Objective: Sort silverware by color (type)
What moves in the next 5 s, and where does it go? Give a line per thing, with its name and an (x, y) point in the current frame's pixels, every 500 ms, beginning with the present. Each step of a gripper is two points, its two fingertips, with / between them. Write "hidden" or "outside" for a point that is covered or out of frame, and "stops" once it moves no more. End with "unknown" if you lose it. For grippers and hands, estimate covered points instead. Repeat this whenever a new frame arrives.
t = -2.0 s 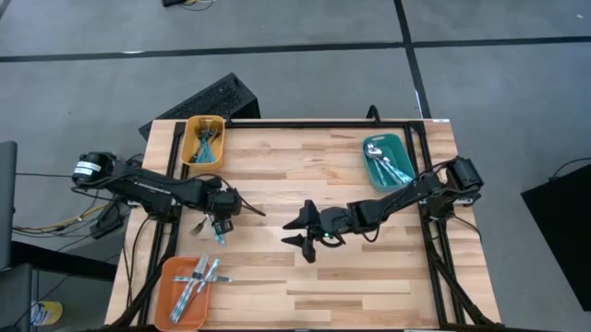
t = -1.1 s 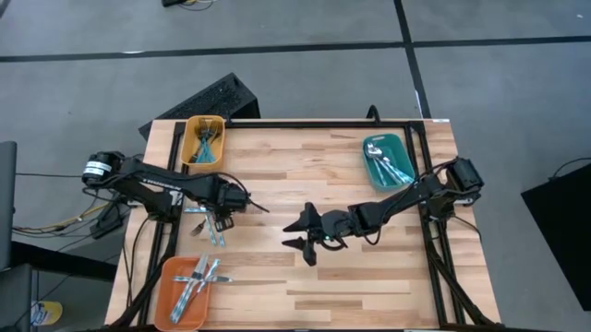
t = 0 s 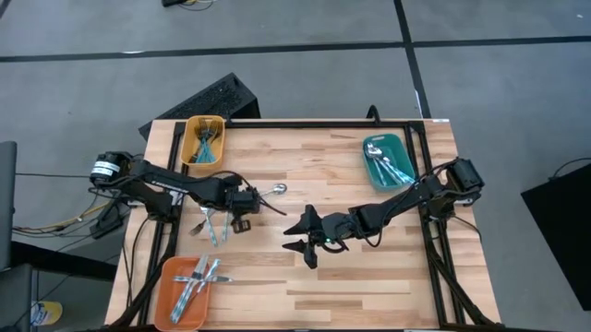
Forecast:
spoon with teal handle: (260, 196) (260, 196) (252, 198) (236, 183) (254, 185) (284, 208) (321, 201) (359, 186) (398, 172) stops
robot's left gripper: (245, 205)/(245, 205) (262, 194)/(264, 200) (263, 198)/(263, 199) (241, 183)/(241, 183) (246, 181)/(246, 181) (290, 207)/(290, 207) (296, 209)/(296, 209) (294, 197)/(294, 202) (255, 184)/(261, 192) (244, 185)/(250, 192) (227, 187)/(234, 194)
robot's right gripper: (283, 246)/(284, 233) (283, 249)/(284, 236) (283, 248)/(284, 235) (286, 201)/(288, 188) (298, 203)/(300, 193) (296, 202)/(296, 189) (294, 210)/(291, 195) (296, 186)/(296, 186) (363, 148)/(363, 147) (388, 155)/(391, 153) (375, 151)/(385, 144)

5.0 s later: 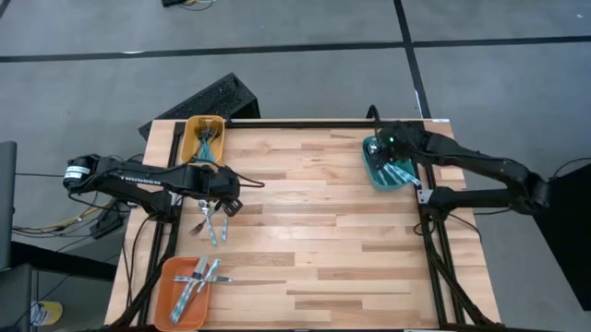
spoon with teal handle: (226, 219) (226, 219) (226, 219) (235, 211) (255, 211) (281, 219) (289, 214) (298, 208) (312, 198) (362, 158) (383, 157)
robot's left gripper: (227, 187)/(234, 194) (220, 200)/(227, 206) (228, 208)/(234, 213) (226, 209)/(230, 211) (275, 209)/(275, 209) (283, 219)/(283, 219) (284, 218)/(284, 218) (294, 221)/(294, 221) (288, 202)/(290, 207) (256, 186)/(260, 192) (242, 175)/(247, 181)
robot's right gripper: (375, 151)/(385, 144) (352, 168)/(361, 158) (347, 176)/(355, 166) (347, 179)/(353, 171) (324, 199)/(327, 191) (306, 208)/(307, 197) (303, 213)/(301, 202) (303, 214)/(302, 208) (325, 191)/(325, 191) (377, 156)/(377, 156) (405, 150)/(407, 150)

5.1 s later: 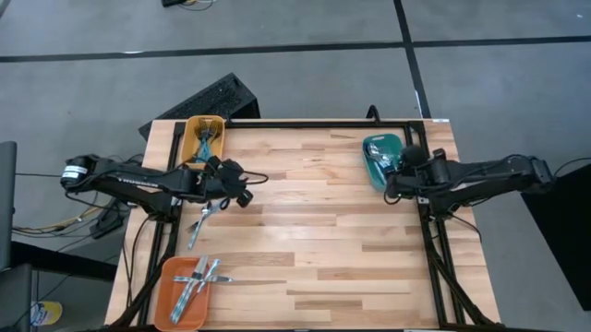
spoon with teal handle: (199, 225) (199, 225) (199, 225) (199, 225) (195, 210) hidden hidden (287, 186) (350, 166) (375, 163) (387, 165)
robot's left gripper: (242, 172)/(247, 178) (238, 185)/(242, 191) (217, 194)/(223, 199) (205, 200)/(211, 204) (211, 204)/(213, 205) (269, 187)/(269, 187) (277, 171)/(277, 171) (296, 181)/(296, 181) (287, 179)/(288, 182) (241, 185)/(246, 190) (235, 189)/(240, 195)
robot's right gripper: (404, 151)/(408, 150) (381, 156)/(395, 151) (369, 161)/(383, 156) (355, 166)/(368, 160) (349, 164)/(361, 156) (323, 184)/(330, 174) (298, 191)/(302, 176) (288, 185)/(292, 174) (335, 165)/(336, 164) (387, 156)/(389, 155) (375, 155)/(386, 147)

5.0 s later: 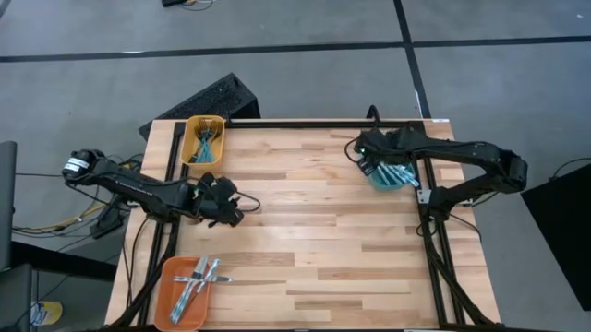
fork with teal handle: hidden hidden (213, 215) (227, 214) (261, 207) (228, 153) (210, 140) stops
robot's left gripper: (235, 189)/(240, 195) (220, 210)/(224, 215) (206, 213)/(208, 217) (219, 214)/(219, 214) (272, 219)/(272, 219) (238, 165)/(238, 165) (206, 135)/(206, 135) (218, 136)/(225, 140) (266, 177)/(267, 187) (241, 184)/(241, 184) (237, 178)/(237, 178)
robot's right gripper: (375, 155)/(386, 147) (339, 172)/(349, 160) (339, 174)/(349, 162) (350, 185)/(359, 172) (314, 215)/(318, 202) (309, 204)/(314, 192) (314, 216)/(318, 203) (328, 200)/(334, 186) (357, 197)/(358, 192) (382, 179)/(382, 179) (372, 177)/(372, 177)

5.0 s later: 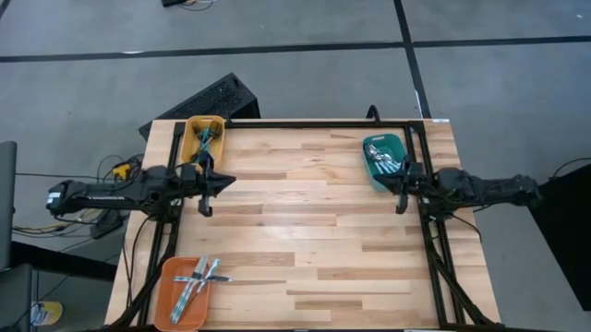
robot's right gripper: (372, 177)/(372, 177) (371, 184)/(371, 184) (370, 194)/(370, 194) stops

